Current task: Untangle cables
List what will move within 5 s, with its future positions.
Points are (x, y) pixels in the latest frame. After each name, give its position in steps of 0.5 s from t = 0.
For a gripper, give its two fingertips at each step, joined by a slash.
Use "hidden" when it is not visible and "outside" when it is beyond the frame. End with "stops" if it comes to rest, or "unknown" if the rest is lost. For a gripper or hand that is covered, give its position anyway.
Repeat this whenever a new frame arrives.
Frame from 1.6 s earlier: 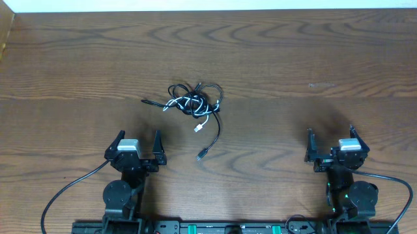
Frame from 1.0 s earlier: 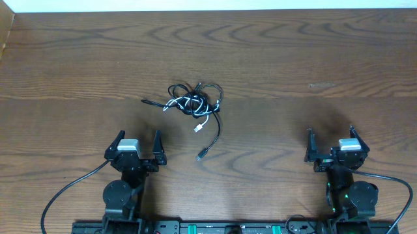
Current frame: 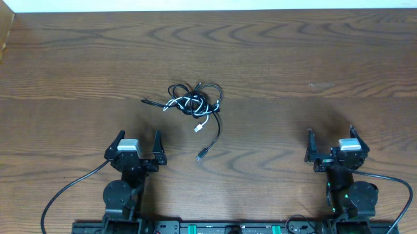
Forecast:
robot's left gripper: (125, 132)/(157, 132) (125, 132)/(157, 132) (125, 132)/(157, 132) (125, 132)/(157, 132) (125, 132)/(157, 132) (125, 132)/(157, 132) (125, 132)/(157, 132) (126, 133)/(159, 133) (129, 132)/(162, 133) (134, 122)/(165, 117) (138, 124)/(167, 114)

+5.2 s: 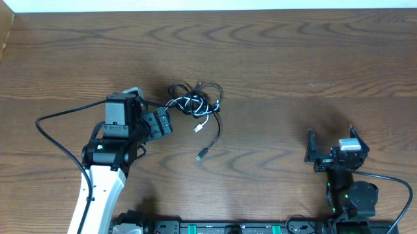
robot's left gripper: (138, 124)/(167, 114) (141, 121)/(165, 103) (142, 114)/(163, 94) (144, 116)/(164, 95) (151, 107)/(167, 83) (166, 114)/(181, 91) (169, 120)/(180, 98) (168, 123)/(182, 103) (172, 121)/(187, 102) (172, 126)/(186, 106) (175, 122)/(184, 108)

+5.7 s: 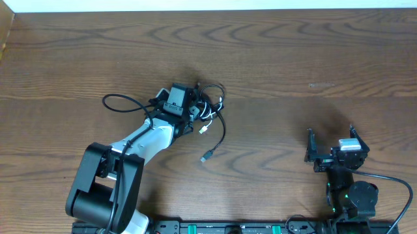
black cable: (199, 109) (194, 96) (182, 97) (173, 95) (168, 85) (167, 79) (181, 86) (199, 88) (218, 91) (240, 99) (243, 96)
white cable: (200, 110) (196, 101) (183, 101) (172, 97) (169, 87) (169, 81) (183, 87) (201, 90) (219, 92) (237, 101) (240, 100)
robot's left gripper: (187, 113)/(188, 111) (187, 102)/(188, 101) (170, 99)/(172, 98) (167, 95)/(169, 96) (165, 83)/(168, 83) (165, 76)/(167, 77) (180, 82)/(182, 83) (201, 77)/(203, 78) (219, 83)/(220, 85) (243, 98)/(245, 100) (241, 97)/(243, 98)
robot's right gripper: (310, 131)/(347, 128) (310, 131)/(347, 128) (310, 131)/(347, 128) (310, 131)/(347, 128) (310, 127)/(349, 122) (294, 133)/(328, 115) (270, 145)/(279, 101) (259, 137)/(260, 104) (256, 122)/(257, 110) (255, 120)/(256, 111) (256, 114)/(256, 113)

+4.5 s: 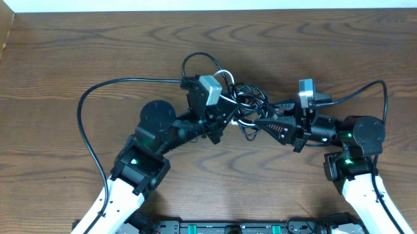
black cable: (240, 99) (243, 96) (248, 96) (255, 97) (256, 96) (266, 81) (262, 86) (249, 98) (247, 99) (245, 97) (244, 95)
white cable: (237, 101) (240, 100) (245, 100) (250, 101) (251, 98) (265, 84) (260, 91) (252, 104) (250, 104) (249, 100) (246, 99)
robot's left gripper: (243, 98)/(245, 100) (241, 97)/(243, 98) (227, 96)/(240, 107) (213, 89)/(229, 101) (204, 92)/(222, 106) (206, 93)/(224, 105) (209, 91)/(227, 107) (226, 97)/(241, 118) (226, 96)/(241, 118) (229, 99)/(242, 116) (230, 95)/(243, 109)
robot's right gripper: (255, 120)/(256, 111) (256, 114)/(256, 113) (274, 103)/(274, 103) (276, 112)/(276, 112) (276, 112)/(276, 112) (284, 95)/(284, 95) (278, 98)/(278, 98) (265, 108)/(265, 108) (258, 113)/(258, 113) (260, 123)/(260, 122) (259, 129)/(259, 129)

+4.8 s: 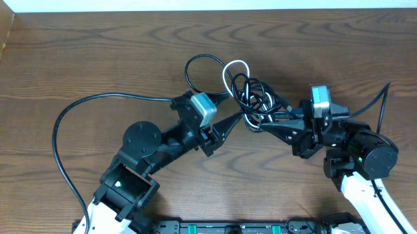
black cable: (246, 92) (242, 100) (241, 101) (241, 102) (235, 103) (231, 103) (223, 103) (224, 96) (230, 93) (238, 94) (246, 94)
white cable: (250, 95) (240, 104) (240, 103) (240, 102) (236, 106) (234, 107) (226, 107) (221, 101) (224, 99) (232, 99) (240, 99)
robot's left gripper: (230, 96)/(243, 112) (233, 99)/(242, 107) (238, 104)/(245, 112) (241, 108)/(242, 109) (236, 113)/(237, 114) (226, 109)/(227, 110) (203, 99)/(205, 100) (207, 92)/(209, 92) (220, 92)/(222, 92) (229, 90)/(230, 91) (234, 90)/(235, 91)
robot's right gripper: (261, 123)/(261, 123) (259, 130)/(259, 130) (259, 127)/(259, 127) (261, 124)/(261, 124) (261, 122)/(261, 122) (264, 116)/(264, 116) (266, 113)/(266, 113) (263, 128)/(268, 92) (261, 125)/(267, 91) (256, 115)/(265, 88) (250, 108)/(260, 86)

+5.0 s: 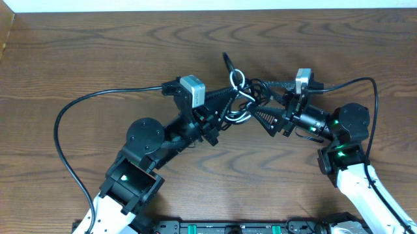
black cable: (246, 94) (252, 98) (256, 100) (253, 96) (253, 90) (251, 96) (251, 96) (258, 93) (255, 109) (252, 116) (260, 108)
white cable: (240, 99) (251, 97) (259, 96) (259, 96) (257, 90) (258, 92) (255, 94) (258, 93) (253, 108) (248, 113) (254, 104)
robot's left gripper: (234, 90)/(235, 91) (254, 95)/(255, 96) (254, 95)/(255, 96) (247, 102)/(248, 103) (242, 104)/(251, 113) (240, 98)/(251, 107) (236, 92)/(249, 101) (230, 93)/(251, 112) (218, 91)/(245, 110) (220, 90)/(247, 109) (227, 105)/(251, 126)
robot's right gripper: (250, 108)/(260, 86) (249, 100)/(252, 95) (252, 98)/(252, 98) (257, 95)/(257, 95) (258, 91)/(258, 91) (255, 95)/(255, 95) (255, 97)/(255, 97) (265, 94)/(265, 94) (265, 105)/(266, 100) (266, 104)/(266, 104) (274, 97)/(274, 97)

